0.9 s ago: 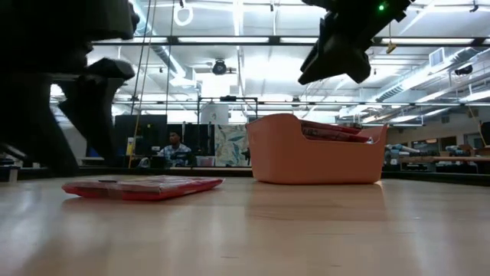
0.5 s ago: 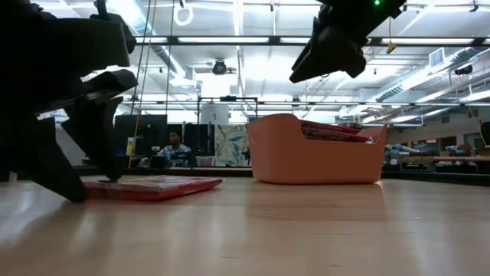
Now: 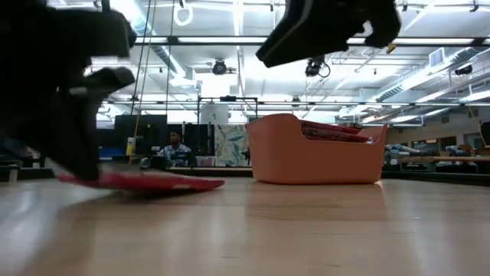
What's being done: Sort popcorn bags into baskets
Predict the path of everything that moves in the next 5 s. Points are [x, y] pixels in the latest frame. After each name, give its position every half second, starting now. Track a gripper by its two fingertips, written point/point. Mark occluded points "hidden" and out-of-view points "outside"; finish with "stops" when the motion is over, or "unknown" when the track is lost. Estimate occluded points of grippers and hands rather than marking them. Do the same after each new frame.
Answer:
red popcorn bag: [141, 180] [178, 117] [201, 94] [224, 89] [277, 9] [306, 100] [311, 117] [314, 127] stops
robot's left gripper: [103, 176]/[102, 176] [149, 74]/[149, 74] [180, 16]/[180, 16] [188, 19]/[186, 10] [179, 3]/outside [184, 14]/outside [177, 11]/outside [151, 35]/[148, 20] [130, 42]/[128, 28] [122, 55]/[121, 49] [120, 78]/[120, 78]
robot's right gripper: [264, 65]/[258, 59] [242, 88]/[236, 79] [230, 88]/[226, 81] [249, 94]/[247, 91] [295, 22]/[294, 18] [316, 97]/[315, 94] [313, 108]/[311, 101] [327, 69]/[327, 70] [344, 65]/[344, 69] [361, 59]/[357, 68] [366, 79]/[364, 85]

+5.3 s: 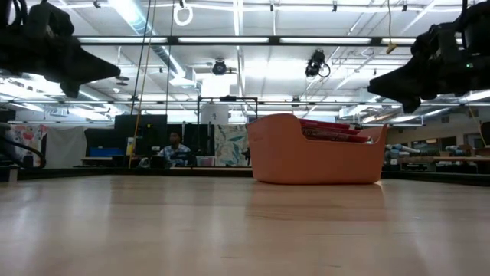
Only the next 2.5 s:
robot's left gripper: [119, 69]/[119, 69] [118, 56]/[117, 56] stops

